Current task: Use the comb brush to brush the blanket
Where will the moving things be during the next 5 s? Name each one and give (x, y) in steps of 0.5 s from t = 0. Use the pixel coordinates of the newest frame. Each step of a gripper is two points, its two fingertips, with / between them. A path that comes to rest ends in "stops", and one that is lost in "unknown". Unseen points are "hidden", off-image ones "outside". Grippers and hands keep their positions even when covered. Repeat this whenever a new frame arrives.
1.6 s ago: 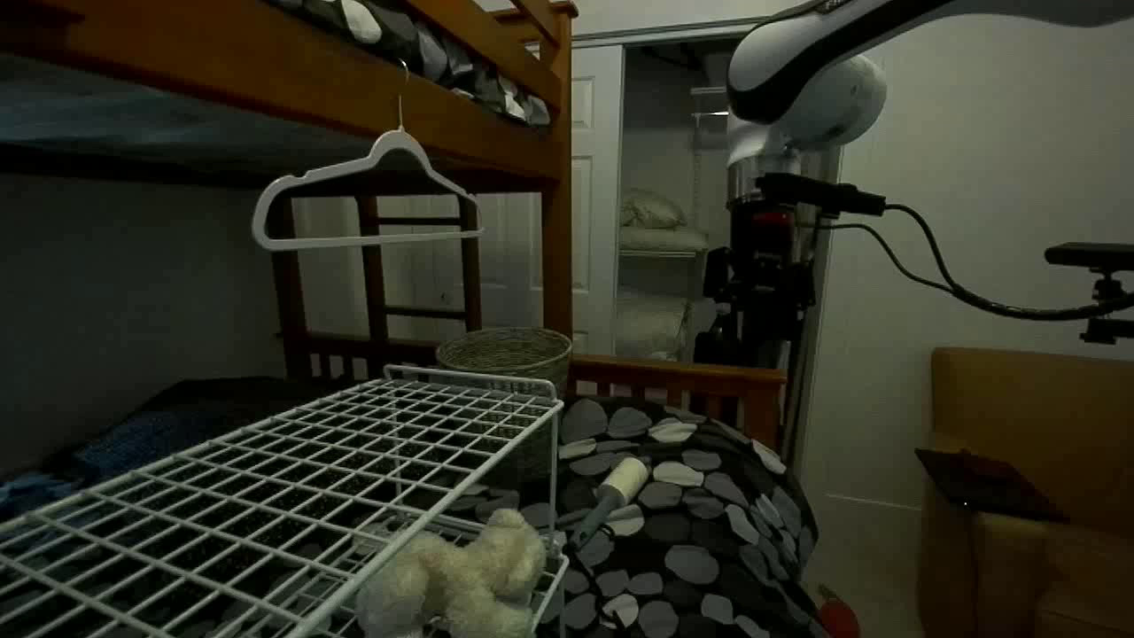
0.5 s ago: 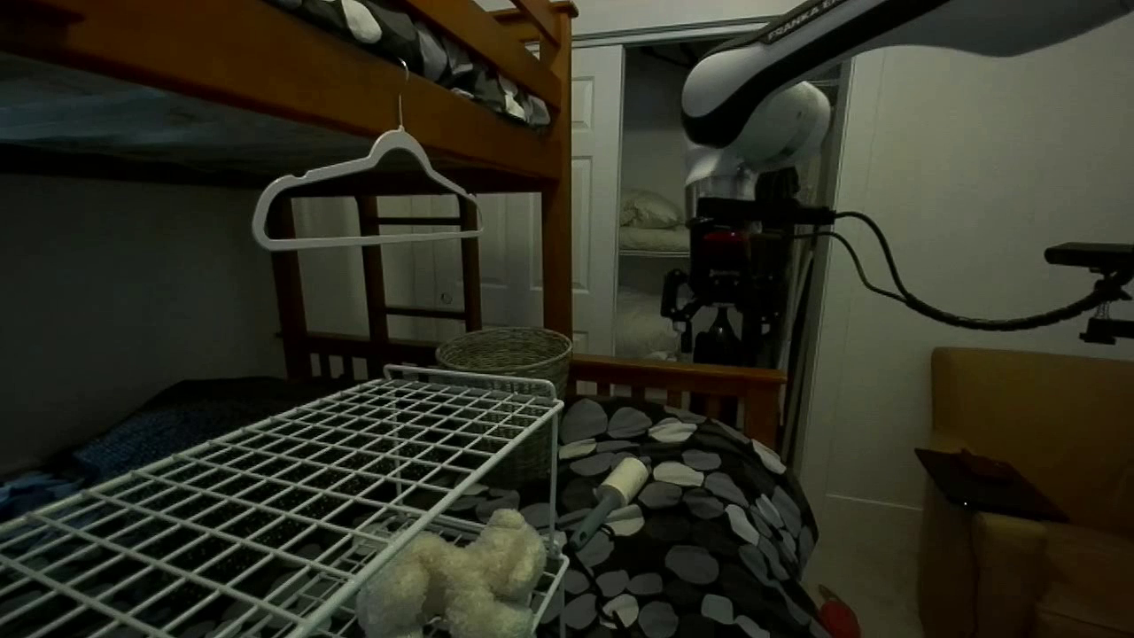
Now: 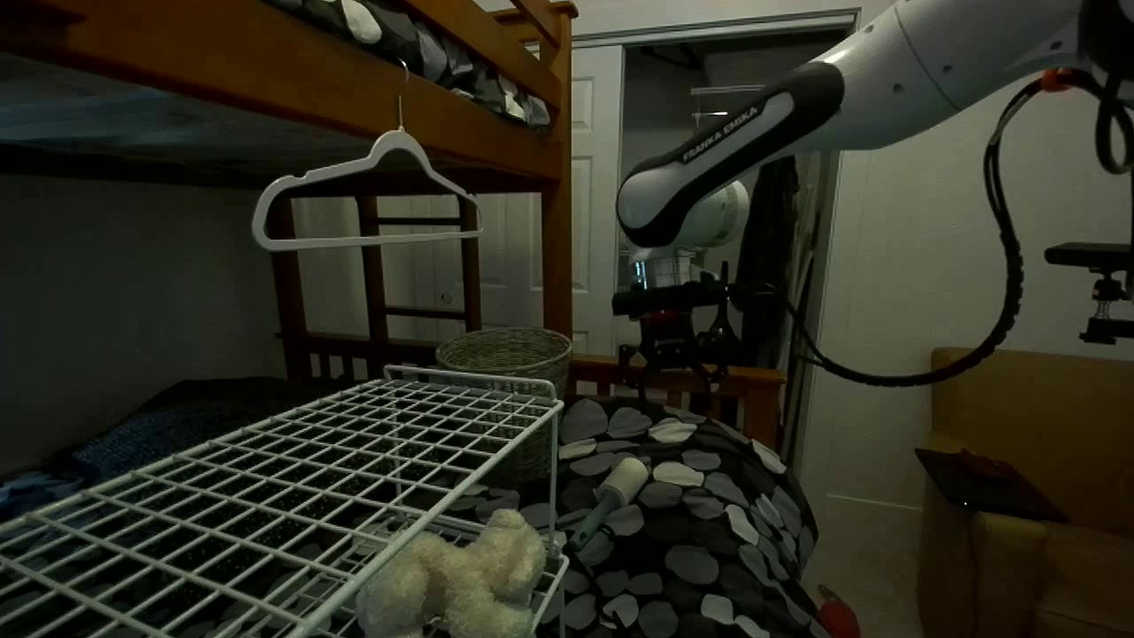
gripper: (708, 410)/(648, 413) (689, 436)/(637, 439) (686, 431)/(634, 434) (630, 480)/(583, 471) (615, 517)/(569, 505) (611, 522)/(565, 511) (602, 528)/(572, 521) (594, 519)/(583, 516) (597, 485)/(587, 483) (600, 469)/(589, 468) (619, 476)/(609, 476)

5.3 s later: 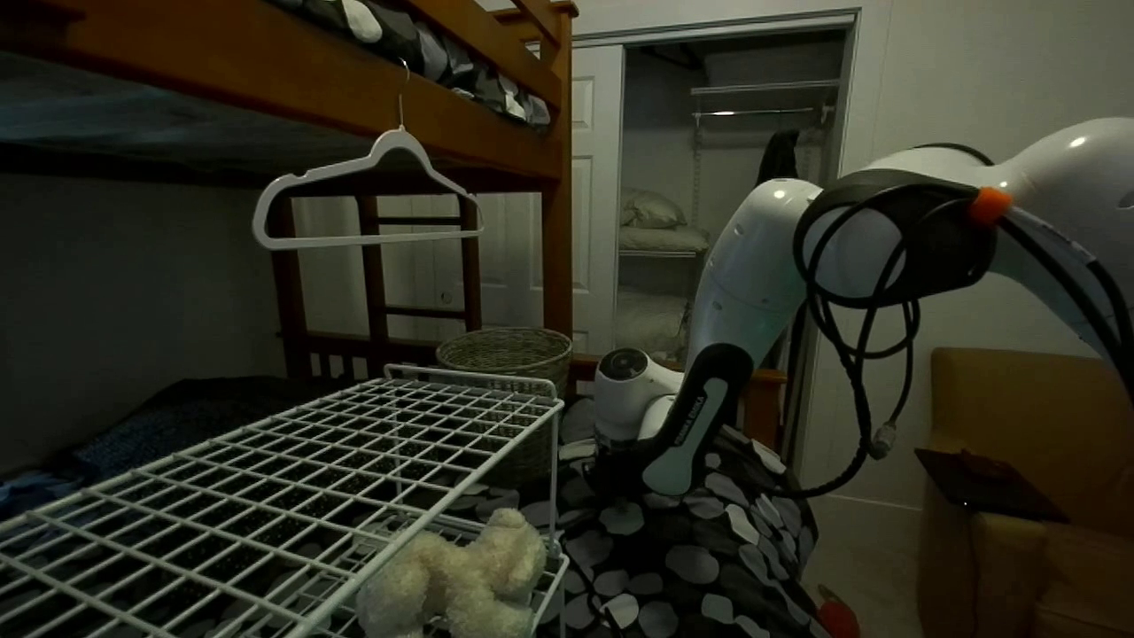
gripper: (622, 491)/(612, 492) (637, 502)/(627, 503) (663, 510)/(652, 508) (696, 513)/(685, 509) (690, 457)/(680, 454) (624, 438)/(613, 435) (604, 487)/(593, 486) (626, 538)/(615, 538) (656, 536)/(645, 536) (680, 539)/(669, 537) (694, 539)/(683, 537)

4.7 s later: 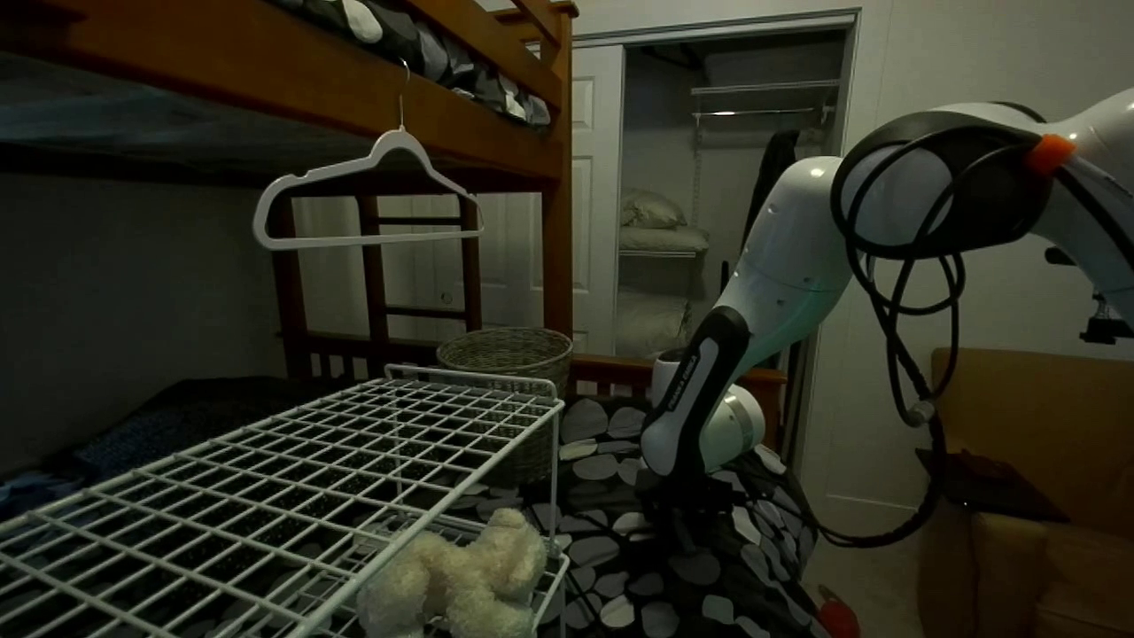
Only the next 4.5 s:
lint roller brush with grey handle: hidden hidden (673, 470) hidden hidden hidden hidden hidden hidden (599, 487)
gripper: (686, 540)/(674, 538) (695, 532)/(684, 529) (670, 454)/(660, 452) (616, 428)/(605, 427) (587, 463)/(576, 462) (602, 460)/(591, 461) (611, 500)/(600, 500) (634, 501)/(607, 503) (608, 478)/(556, 478) (615, 456)/(562, 469)

